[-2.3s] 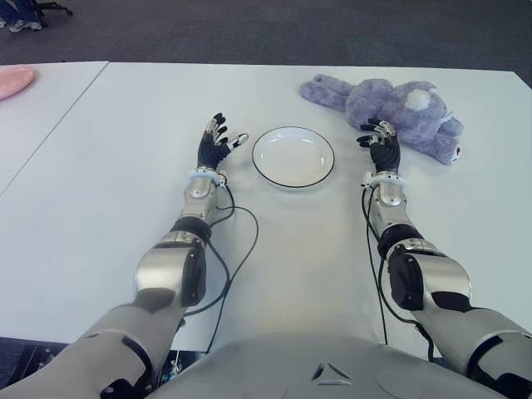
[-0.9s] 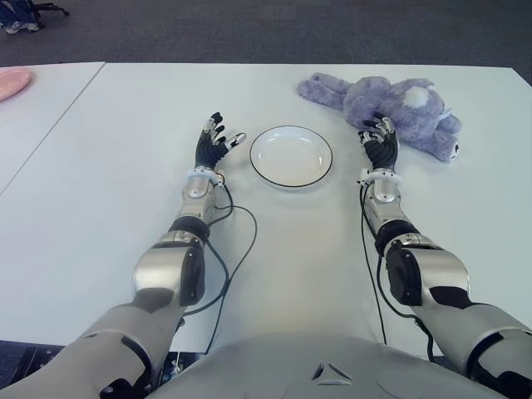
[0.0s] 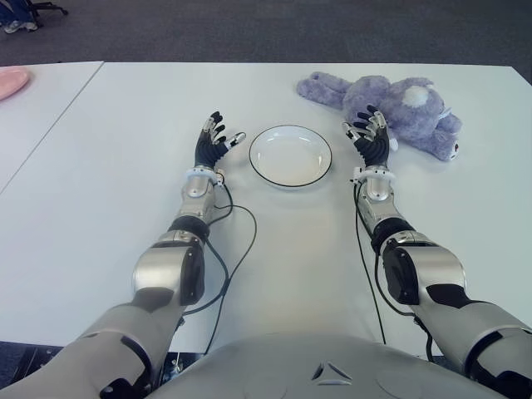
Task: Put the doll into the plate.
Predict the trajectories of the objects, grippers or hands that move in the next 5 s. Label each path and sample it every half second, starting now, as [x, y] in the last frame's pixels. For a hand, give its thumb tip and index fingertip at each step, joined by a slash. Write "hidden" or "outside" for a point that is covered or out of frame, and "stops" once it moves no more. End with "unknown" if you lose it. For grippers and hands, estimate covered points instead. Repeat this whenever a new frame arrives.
purple plush rabbit doll: [387, 111] [387, 111] [387, 111] [387, 111] [387, 111] [387, 111] [387, 111] [387, 111] [387, 111] [385, 110] [376, 107]
left robot hand: [244, 134]/[218, 113] [244, 134]/[218, 113] [244, 133]/[218, 113] [244, 133]/[218, 113] [243, 132]/[218, 113] [242, 131]/[219, 113] [241, 129]/[219, 113] [240, 127]/[219, 113] stops
right robot hand: [344, 125]/[369, 107] [351, 110]/[378, 86] [355, 98]/[384, 69] [361, 82]/[394, 46] [373, 74]/[407, 31] [388, 86]/[416, 43] [403, 99]/[425, 55] [413, 113]/[429, 71] [417, 123]/[431, 84] [416, 127]/[429, 94] [402, 121]/[415, 94]

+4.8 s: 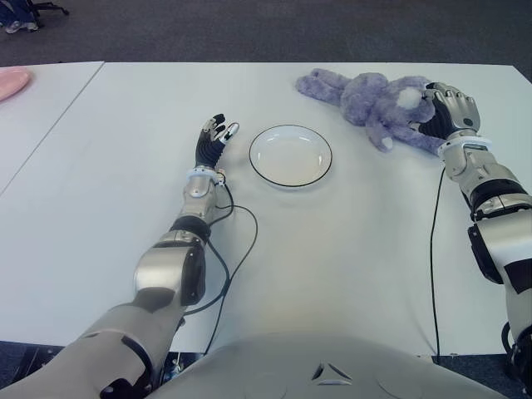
purple plush rabbit doll: [382, 108] [365, 109] [344, 118] [343, 127] [349, 133] [352, 137] [355, 136] [354, 136] [351, 139] stops
right robot hand: [411, 126]/[423, 96] [391, 118]/[404, 96] [376, 120]/[388, 106] [379, 131]/[390, 116] [384, 134]/[395, 119] [380, 133]/[392, 117] [381, 123]/[393, 106] [372, 119]/[390, 100] [357, 121]/[384, 102] [347, 121]/[383, 100] [336, 102]/[375, 93]

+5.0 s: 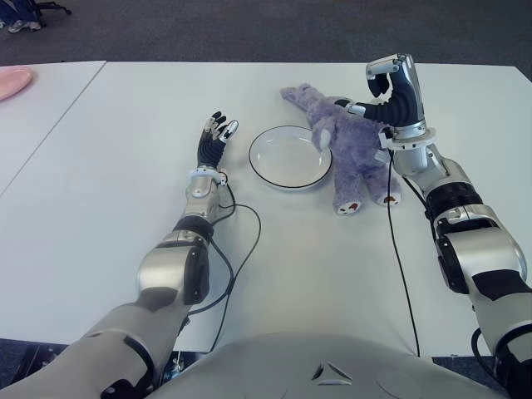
right robot hand: [336, 102]/[375, 93] [333, 97]/[366, 96] [327, 112]/[343, 80] [321, 127]/[320, 64] [322, 129]/[324, 68] [330, 133]/[335, 73] [348, 139]/[356, 80] [361, 143]/[373, 87] [364, 145]/[377, 91] [361, 144]/[374, 100] [354, 133]/[363, 111]

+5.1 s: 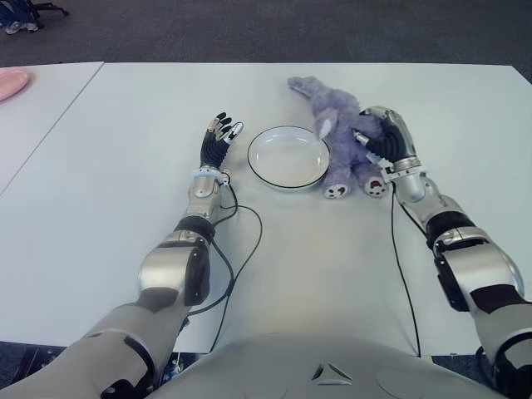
purple plush rabbit doll: [347, 136] [339, 136] [338, 139] [339, 140] [344, 136] [352, 123] [361, 110] [358, 105] [330, 115] [308, 122] [298, 125]
right robot hand: [352, 131]/[361, 114] [345, 132]/[347, 117] [344, 134]/[346, 119] [346, 133]/[347, 119] [352, 120]/[352, 106] [362, 97]/[360, 84] [372, 73]/[368, 63] [369, 63]/[364, 54] [339, 71]/[332, 63] [314, 77]/[307, 68] [304, 79]/[296, 71]

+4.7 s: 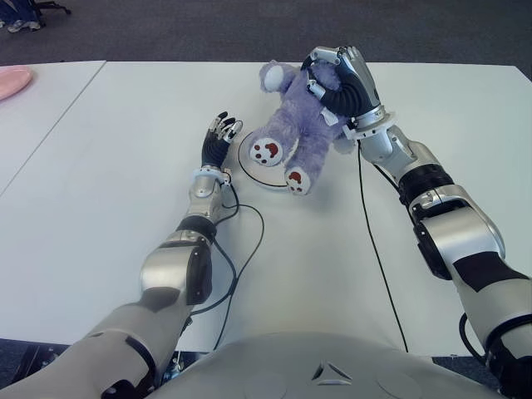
purple plush rabbit doll: [303, 122] [295, 126] [281, 130] [268, 138] [267, 143] [266, 148] stops
right robot hand: [309, 76]/[302, 67] [300, 81]/[293, 73] [283, 85]/[277, 77] [264, 93]/[256, 86] [263, 105]/[253, 94] [262, 135]/[249, 96] [268, 157]/[247, 98] [268, 157]/[245, 100] [268, 155]/[245, 99] [275, 128]/[252, 72] [287, 91]/[254, 11]

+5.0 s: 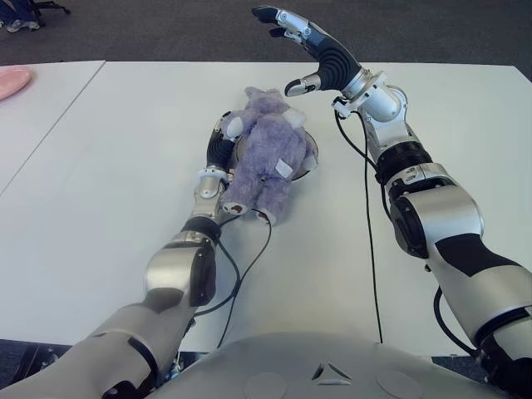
right robot hand: [287, 91]/[254, 11] [292, 86]/[260, 3] [335, 49]/[339, 0] [349, 86]/[359, 47] [362, 109]/[387, 84] [354, 124]/[379, 107] [351, 126]/[379, 111] [347, 130]/[379, 112] [340, 140]/[375, 115] [330, 147]/[365, 114] [328, 149]/[361, 113]

